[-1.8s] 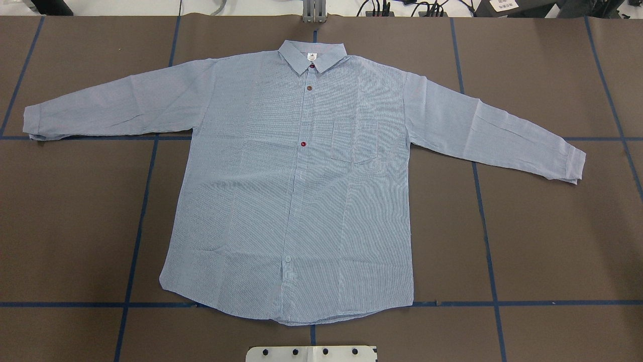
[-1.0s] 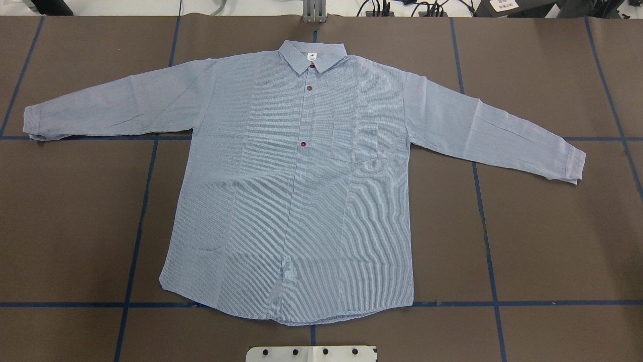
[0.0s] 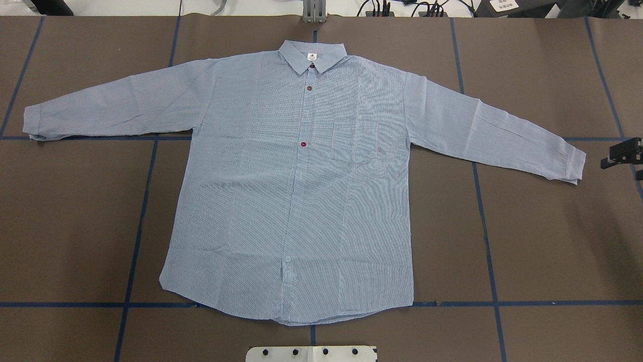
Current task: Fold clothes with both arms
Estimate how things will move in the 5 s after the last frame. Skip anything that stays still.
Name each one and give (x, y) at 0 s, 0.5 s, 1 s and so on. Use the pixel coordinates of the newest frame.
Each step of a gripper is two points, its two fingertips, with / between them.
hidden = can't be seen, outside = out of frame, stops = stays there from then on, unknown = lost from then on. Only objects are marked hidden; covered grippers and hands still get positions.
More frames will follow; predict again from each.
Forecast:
light blue striped shirt: (300, 175) (300, 175) (300, 175) (300, 175) (300, 175) (299, 175) (296, 175) (292, 175) (283, 177) (277, 178) (276, 178)
robot's right gripper: (606, 166)/(640, 177) (578, 166)/(607, 179) (569, 167)/(594, 180) (564, 170)/(589, 183) (563, 172)/(584, 183) (566, 174)/(576, 179) (565, 168)/(565, 168) (514, 130)/(514, 130) (419, 106)/(420, 106) (339, 102)/(339, 102) (300, 102)/(301, 102)

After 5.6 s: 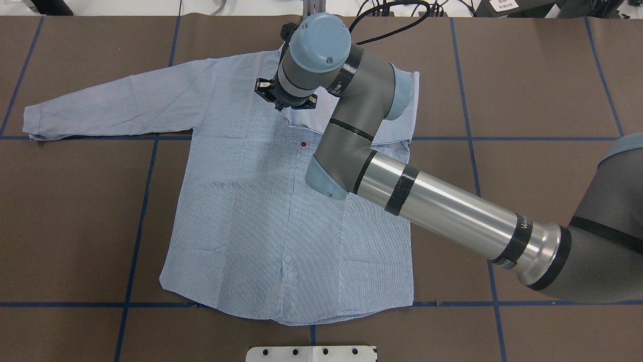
robot's left gripper: outside outside outside outside outside outside outside/(6, 109) (12, 129)/(40, 128) (24, 143)/(46, 141) (25, 138)/(47, 136) (19, 128)/(42, 122)
robot's right gripper: (278, 106)/(279, 106) (269, 106)/(270, 106) (260, 107)/(260, 107) (254, 109)/(255, 109) (247, 110)/(254, 111) (225, 103)/(262, 112) (264, 88)/(301, 101) (344, 83)/(379, 98) (372, 86)/(408, 99) (374, 86)/(409, 100) (385, 84)/(421, 99)

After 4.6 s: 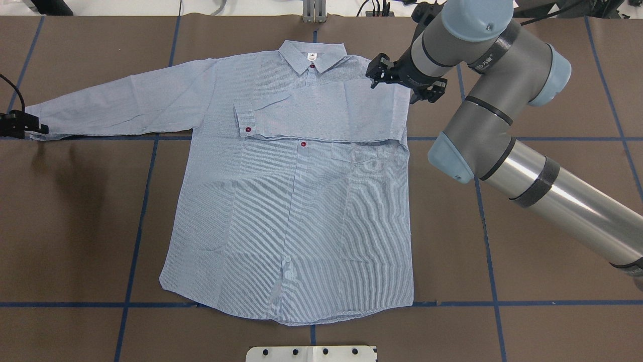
light blue striped shirt: (275, 178) (275, 178) (275, 178) (275, 178) (276, 178) (280, 180) (286, 182) (293, 185) (297, 187) stops
robot's left gripper: (24, 135)/(46, 132) (19, 127)/(42, 120) (18, 128)/(40, 121) (22, 130)/(40, 124) (31, 128)/(35, 127) (68, 88)/(69, 88) (168, 43)/(169, 43) (298, 83)/(298, 82) (335, 105)/(335, 105) (339, 107)/(362, 99) (328, 109)/(368, 93)
robot's right gripper: (374, 86)/(410, 100) (392, 84)/(428, 99) (398, 82)/(434, 97) (399, 82)/(436, 97) (401, 81)/(438, 97) (435, 89)/(472, 103) (489, 94)/(527, 104) (532, 100)/(572, 110) (539, 103)/(580, 113) (538, 102)/(579, 112) (515, 120)/(554, 134)

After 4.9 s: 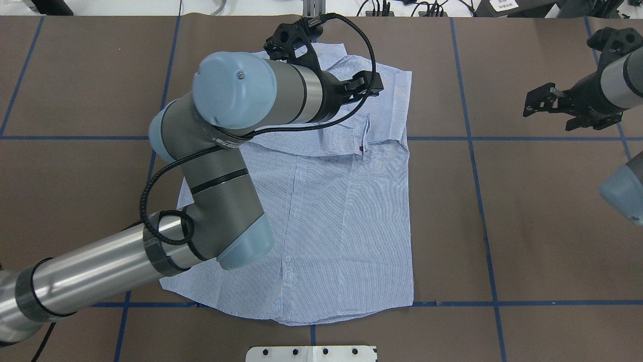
robot's left gripper: (333, 107)/(373, 91) (282, 111)/(323, 103) (214, 88)/(250, 91) (190, 97)/(220, 98) (190, 98)/(220, 98) (190, 98)/(220, 98) (190, 98)/(220, 98) (190, 98)/(220, 98) (191, 99)/(221, 99) (192, 113)/(225, 111) (183, 187)/(221, 180)
robot's right gripper: (524, 114)/(564, 127) (445, 169)/(480, 191) (400, 251)/(432, 278) (399, 280)/(427, 307) (400, 285)/(424, 309) (398, 288)/(421, 311) (388, 290)/(410, 312) (391, 289)/(413, 310) (401, 295)/(404, 299) (411, 295)/(412, 295) (426, 295)/(426, 295)

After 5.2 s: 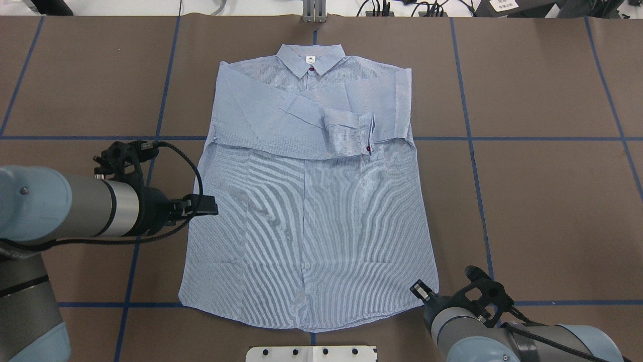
light blue striped shirt: (310, 193) (314, 194) (317, 196) (318, 196) (318, 196) (318, 196) (318, 196) (322, 200) (327, 202) (324, 190) (323, 173)
robot's left gripper: (177, 214)/(216, 205) (174, 267)/(210, 255) (175, 290)/(208, 278) (179, 304)/(210, 292) (183, 305)/(212, 295) (192, 303)/(207, 297) (198, 300)/(202, 298) (208, 300)/(209, 300) (215, 296)/(216, 296) (209, 239)/(210, 239) (211, 185)/(211, 185)
robot's right gripper: (428, 295)/(429, 295) (437, 294)/(437, 295) (440, 293)/(441, 294) (440, 293)/(441, 294) (440, 293)/(441, 293) (441, 293)/(441, 293) (441, 293)/(441, 293) (452, 293)/(452, 294) (459, 286)/(460, 287) (446, 244)/(447, 245) (451, 191)/(452, 192)

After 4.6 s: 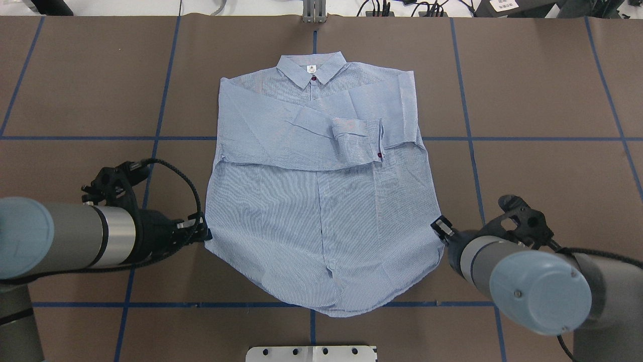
light blue striped shirt: (323, 186) (323, 169) (322, 151) (322, 139) (322, 134) (323, 129) (321, 127) stops
robot's left gripper: (208, 221)/(209, 220) (210, 179)/(210, 178) (199, 172)/(199, 172) (183, 160)/(184, 159) (191, 127)/(192, 127) (209, 95)/(210, 95) (216, 85)/(216, 85) (217, 83)/(218, 82) (216, 75)/(217, 74) (184, 63)/(208, 48) (168, 75)/(198, 60)
robot's right gripper: (446, 227)/(447, 228) (454, 184)/(454, 184) (461, 162)/(461, 163) (462, 136)/(462, 137) (453, 105)/(454, 106) (444, 93)/(445, 94) (429, 84)/(430, 84) (422, 86)/(422, 87) (417, 73)/(418, 75) (420, 38)/(435, 61) (420, 72)/(440, 101)

